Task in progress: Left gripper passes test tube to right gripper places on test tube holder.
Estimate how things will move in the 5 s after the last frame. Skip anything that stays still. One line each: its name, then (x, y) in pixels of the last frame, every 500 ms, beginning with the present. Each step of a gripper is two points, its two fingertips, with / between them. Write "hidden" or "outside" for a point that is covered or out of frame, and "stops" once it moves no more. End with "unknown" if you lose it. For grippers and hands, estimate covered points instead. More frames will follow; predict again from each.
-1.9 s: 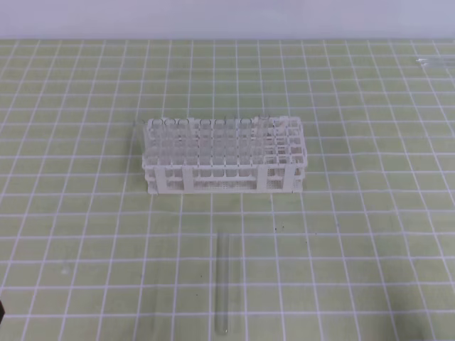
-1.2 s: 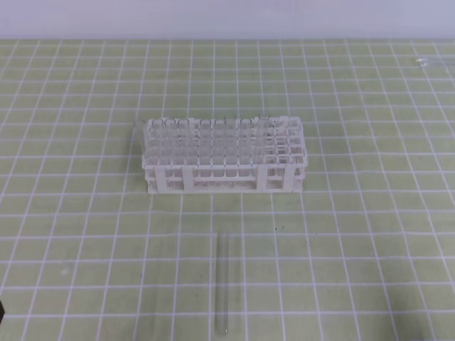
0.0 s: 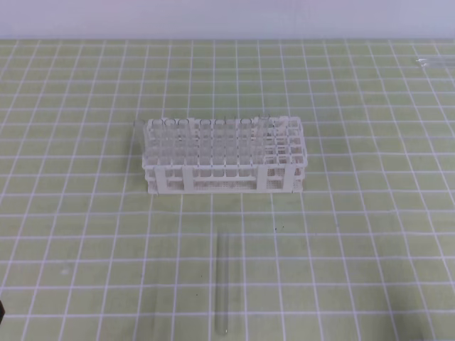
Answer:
left gripper: (1, 302)/(3, 312) outside outside (0, 274)/(1, 278) (66, 265)/(62, 278) (148, 253)/(138, 278) (211, 254)/(190, 279) (232, 269)/(198, 280) (236, 279)/(195, 282) (240, 294)/(198, 288) (243, 300)/(205, 293)

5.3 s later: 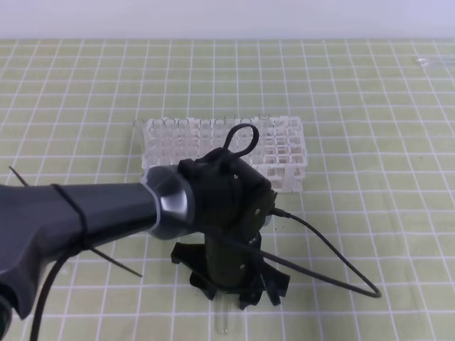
clear glass test tube: (223, 283) (226, 281) (228, 283) (228, 264) (187, 228) (141, 232) (149, 233) (148, 229) (155, 221) (173, 215) (187, 217)
left gripper: (245, 304)/(208, 296) (229, 304)/(215, 300) (223, 307)/(210, 299) (224, 286)/(209, 278) (181, 247)/(180, 252) (136, 246)/(152, 256) (146, 250)/(162, 263) (146, 243)/(163, 255) (155, 235)/(172, 248) (174, 230)/(191, 243) (189, 231)/(205, 245)
right gripper: outside outside outside outside outside outside (367, 148)/(371, 134) (271, 132)/(277, 120) (239, 157)/(248, 147) (212, 184)/(238, 161) (183, 196)/(224, 162)

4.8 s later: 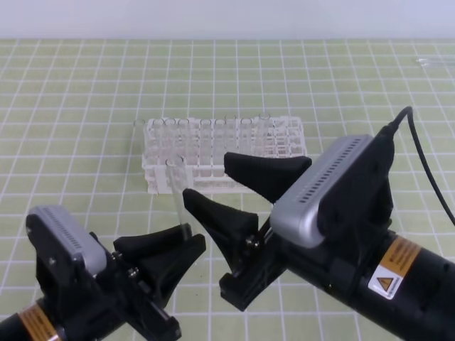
clear glass test tube: (184, 214) (191, 220) (193, 220) (196, 221) (207, 211) (221, 197) (235, 184) (237, 191) (236, 198) (235, 202) (235, 202)
left gripper: (186, 228)/(203, 242) (192, 234)/(207, 248) (193, 235)/(208, 249) (195, 236)/(208, 251) (192, 237)/(205, 251) (189, 238)/(201, 252) (185, 239)/(197, 252) (138, 273)/(148, 287) (84, 294)/(97, 312) (84, 308)/(94, 323) (79, 304)/(90, 317)
right gripper: (186, 195)/(227, 159) (178, 196)/(218, 164) (173, 191)/(208, 163) (167, 186)/(198, 163) (178, 176)/(204, 156) (192, 163)/(214, 147) (206, 151)/(224, 138) (209, 160)/(225, 148) (206, 170)/(223, 157) (205, 174)/(221, 162) (205, 174)/(221, 162)

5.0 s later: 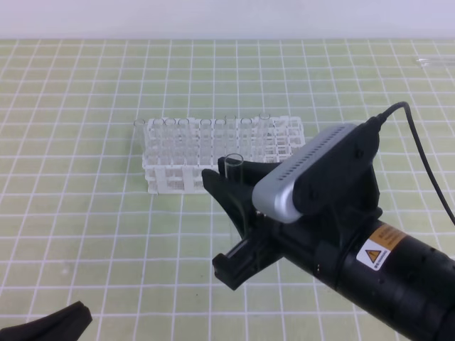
clear glass test tube: (235, 202) (255, 178) (329, 131) (350, 108) (340, 121) (348, 117) (326, 104) (304, 109) (282, 114) (274, 123) (275, 127)
right gripper: (205, 174)/(221, 162) (230, 148)/(247, 138) (313, 92)/(331, 85) (337, 65)/(355, 60) (325, 80)/(342, 74) (333, 70)/(351, 65) (312, 59)/(330, 53) (292, 65)/(309, 61) (272, 72)/(289, 69) (262, 82)/(279, 80) (263, 88)/(280, 85)

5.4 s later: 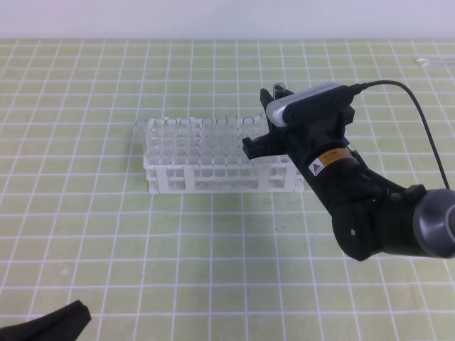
clear glass test tube: (275, 130) (275, 143) (275, 148) stops
right gripper: (264, 92)/(281, 89) (259, 95)/(282, 88) (264, 87)/(293, 77) (321, 78)/(332, 72) (358, 156)/(368, 149) (365, 137)/(375, 131) outside outside outside outside outside

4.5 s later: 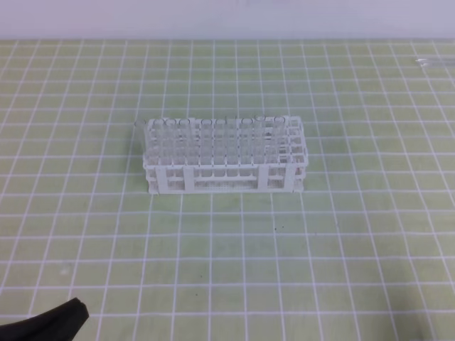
left gripper: (76, 300)/(87, 313) (74, 299)/(84, 312) (64, 284)/(76, 298) (66, 290)/(77, 302) (68, 312)/(75, 323) (39, 309)/(45, 319) (11, 305)/(14, 315) outside outside outside outside

